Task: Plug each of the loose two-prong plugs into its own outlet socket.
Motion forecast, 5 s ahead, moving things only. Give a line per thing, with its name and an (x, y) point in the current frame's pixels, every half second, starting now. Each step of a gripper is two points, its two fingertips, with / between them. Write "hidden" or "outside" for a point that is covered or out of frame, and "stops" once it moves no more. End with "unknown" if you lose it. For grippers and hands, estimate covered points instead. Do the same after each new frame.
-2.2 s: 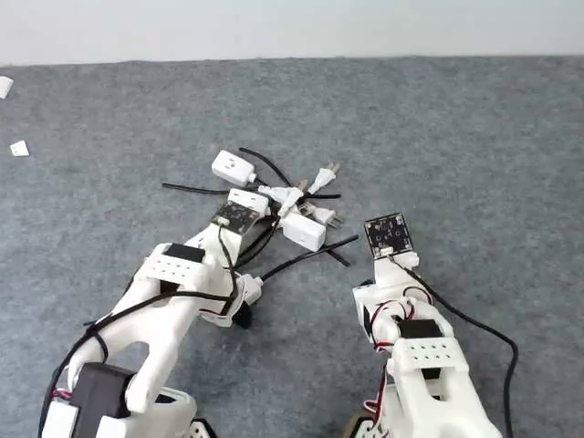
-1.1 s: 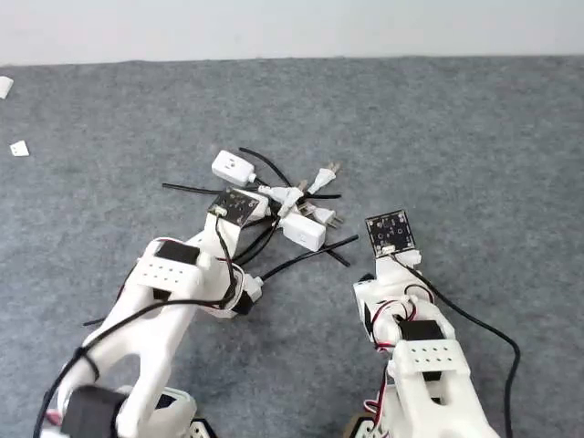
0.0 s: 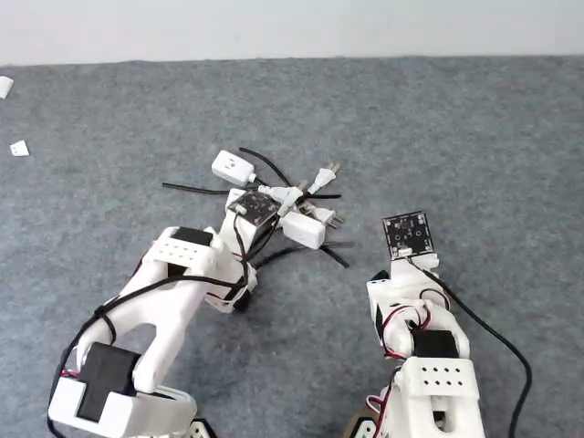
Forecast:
white outlet socket with black cord: (236, 284) (242, 287) (248, 291) (255, 295) (255, 290) (254, 289) (245, 279) (246, 275) (257, 281) (266, 285) (266, 283)
left gripper: (226, 278)/(242, 308) (231, 287)/(250, 311) (235, 295)/(258, 315) (240, 303)/(266, 318) (240, 303)/(270, 310) (240, 303)/(272, 306) (231, 293)/(263, 297) (231, 287)/(263, 291) (242, 287)/(273, 292) (251, 287)/(282, 292) (251, 286)/(282, 289)

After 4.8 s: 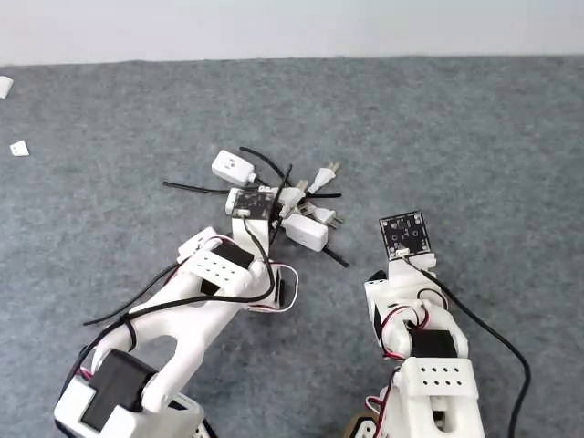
white two-prong plug with black cord: (292, 201) (292, 201) (292, 201) (292, 201) (292, 201) (292, 201) (292, 201) (290, 199) (286, 197) (282, 196) (277, 195)
white two-prong plug with black cord: (276, 193) (276, 193) (276, 193) (276, 193) (276, 193) (276, 193) (276, 193) (275, 192) (273, 191) (270, 189) (266, 188)
left gripper: (251, 287)/(282, 290) (251, 285)/(283, 287) (250, 281)/(296, 283) (237, 253)/(283, 256) (196, 236)/(230, 242) (168, 233)/(193, 224) (167, 230)/(193, 219) stops
right gripper: (380, 273)/(392, 272) (380, 273)/(392, 272) (380, 273)/(392, 272) (380, 273)/(392, 272) (393, 275)/(409, 275) (382, 204)/(405, 203) (354, 179)/(379, 180) (312, 186)/(337, 185) (281, 196)/(306, 193) (274, 196)/(299, 193) (267, 196)/(292, 193)

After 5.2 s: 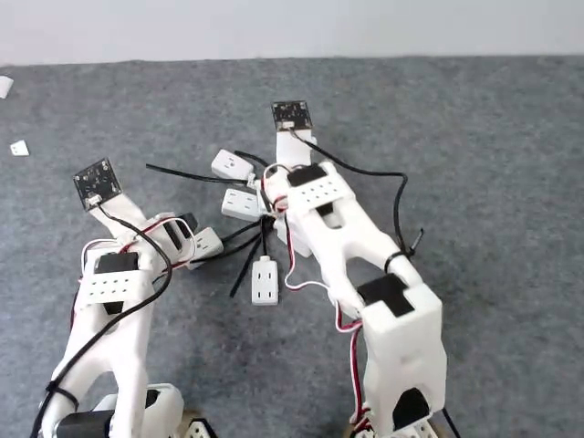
white outlet socket with black cord: (265, 281) (264, 279) (264, 280) (264, 280) (264, 280) (263, 278) (264, 274) (246, 275) (236, 276) stops
white two-prong plug with black cord: (275, 194) (271, 192) (275, 196) (277, 201) (271, 198) (266, 195) (266, 190) (294, 180) (418, 214) (446, 232) (446, 238)
white two-prong plug with black cord: (265, 187) (263, 187) (260, 191) (259, 193) (259, 193) (258, 191) stops
left gripper: (167, 229)/(193, 218) (168, 229)/(193, 219) (169, 229)/(195, 219) (171, 228)/(197, 219) (171, 228)/(197, 219) (171, 228)/(197, 219) (171, 228)/(197, 219) (171, 228)/(197, 219) (182, 235)/(213, 231) (192, 240)/(227, 239) (201, 247)/(237, 248)
right gripper: (265, 196)/(289, 193) (262, 193)/(284, 189) (268, 188)/(292, 184) (274, 183)/(300, 179) (262, 193)/(288, 189) (255, 196)/(278, 193) (256, 190)/(276, 187) (284, 176)/(304, 174) (409, 205)/(429, 208) (437, 219)/(460, 223) (429, 229)/(454, 233)

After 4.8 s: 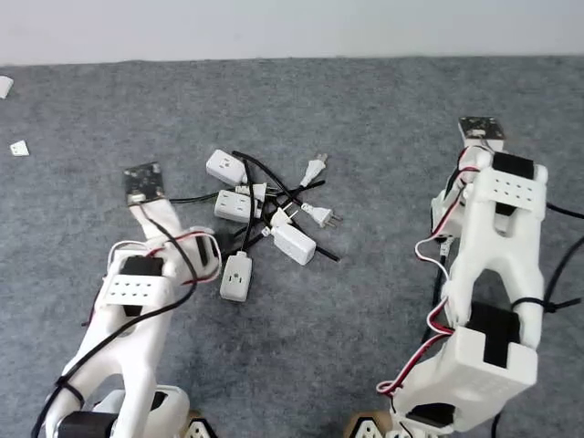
white outlet socket with black cord: (236, 276) (236, 276) (235, 275) (254, 283) (273, 294) (277, 296) (280, 296) (289, 291) (287, 287) (271, 284) (253, 280)
left gripper: (197, 243)/(234, 243) (207, 253)/(242, 256) (216, 264)/(250, 269) (237, 276)/(268, 283) (255, 281)/(282, 289) (256, 283)/(277, 292) (274, 294)/(303, 313) (277, 288)/(309, 303) (274, 283)/(304, 298) (259, 278)/(289, 294) (243, 272)/(272, 289)
right gripper: (436, 224)/(463, 228) (417, 238)/(442, 241) (398, 253)/(421, 254) (390, 259)/(412, 259) stops

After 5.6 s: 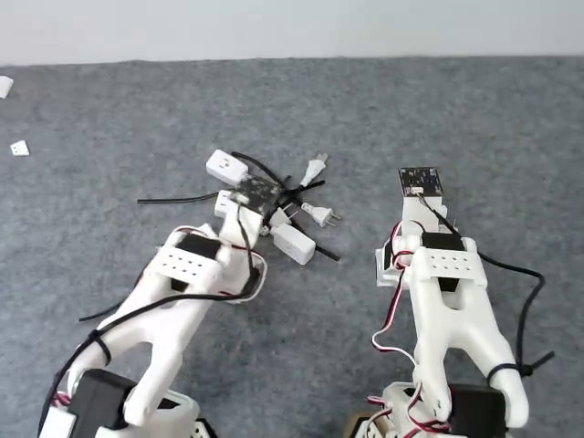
white outlet socket with black cord: (232, 276) (214, 269) (198, 264) (203, 270) (202, 270) (199, 267) (196, 265) (184, 253) (179, 251) stops
white outlet socket with black cord: (195, 245) (192, 241) (190, 235) (189, 235) (186, 236) (188, 235) (189, 235) (185, 226) (183, 222) (181, 219) (177, 215)
left gripper: (223, 266)/(251, 284) (203, 257)/(230, 272) (173, 248)/(197, 259) (170, 259)/(194, 273) (189, 280)/(219, 304) (186, 268)/(213, 288) (182, 255)/(207, 273) (173, 245)/(194, 266) (169, 241)/(187, 266) stops

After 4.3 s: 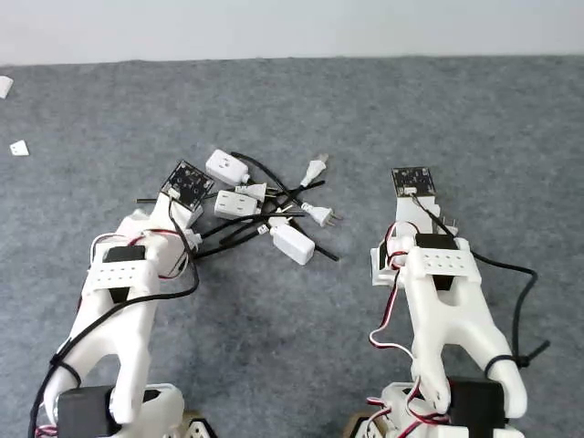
white outlet socket with black cord: (177, 250) (177, 250) (177, 249) (173, 242) (201, 250) (241, 264) (249, 267) (235, 254) (234, 260) (238, 272) (234, 269)
white outlet socket with black cord: (182, 221) (179, 217) (178, 214) (176, 211) stops
left gripper: (168, 240)/(185, 266) (170, 238)/(184, 267) (171, 236)/(183, 267) (167, 231)/(180, 260) (190, 244)/(211, 267) (224, 266)/(253, 279) (233, 272)/(263, 278) (221, 256)/(251, 258) (220, 260)/(250, 261) (223, 269)/(253, 272) (216, 264)/(255, 266)

